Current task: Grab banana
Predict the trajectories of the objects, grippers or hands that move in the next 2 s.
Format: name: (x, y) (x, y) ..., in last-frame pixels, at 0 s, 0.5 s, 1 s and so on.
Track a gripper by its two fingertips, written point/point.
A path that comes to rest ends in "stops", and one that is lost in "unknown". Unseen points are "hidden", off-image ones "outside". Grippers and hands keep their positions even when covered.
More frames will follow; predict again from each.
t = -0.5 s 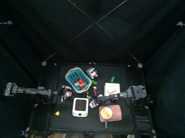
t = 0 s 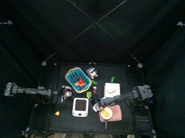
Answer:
robot's right gripper: (95, 108)/(100, 103) (103, 117)/(107, 111) (103, 116)/(107, 111) (103, 117)/(106, 111) (104, 115)/(107, 111)

